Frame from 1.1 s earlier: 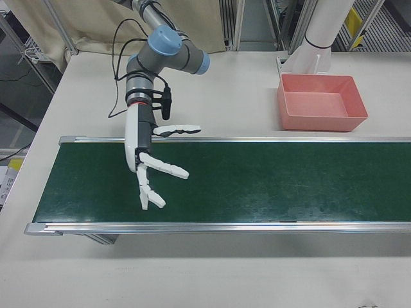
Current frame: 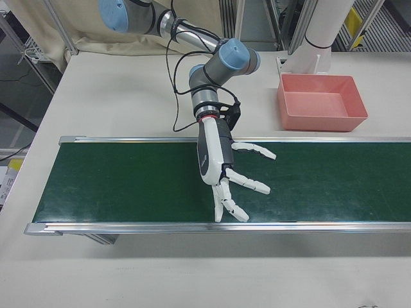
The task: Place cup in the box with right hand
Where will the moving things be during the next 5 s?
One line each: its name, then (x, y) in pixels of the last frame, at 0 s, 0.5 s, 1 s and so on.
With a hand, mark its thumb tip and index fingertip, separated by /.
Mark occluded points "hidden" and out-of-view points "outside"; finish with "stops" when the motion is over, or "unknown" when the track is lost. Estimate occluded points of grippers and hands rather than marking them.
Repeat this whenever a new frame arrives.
blue plastic cup: hidden hidden hidden hidden (396, 175) (362, 174) (330, 173) (298, 171) (267, 170) (263, 152) (296, 111)
white five-fingered robot hand: (275, 157)/(270, 191) (272, 157)/(266, 195) (268, 157)/(262, 200) (268, 155)/(261, 202) (269, 152)/(263, 202) (270, 150)/(265, 201) (271, 150)/(265, 199) (270, 151)/(265, 196) (270, 153)/(264, 194) (280, 136)/(279, 173) (303, 96)/(315, 129)

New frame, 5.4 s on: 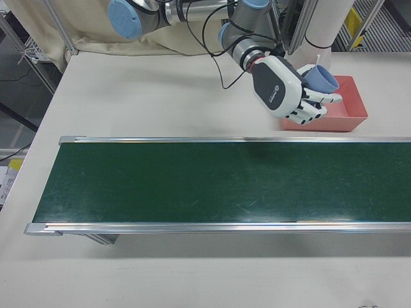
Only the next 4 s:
blue plastic cup: (319, 81) (321, 81) (324, 81) (324, 82) (310, 98) (300, 110) stops
white five-fingered robot hand: (319, 67)/(342, 98) (323, 68)/(343, 97) (326, 68)/(345, 96) (329, 66)/(346, 94) (329, 51)/(347, 84) (319, 42)/(335, 81) (266, 52)/(271, 97) (184, 63)/(172, 110) (114, 73)/(88, 121)

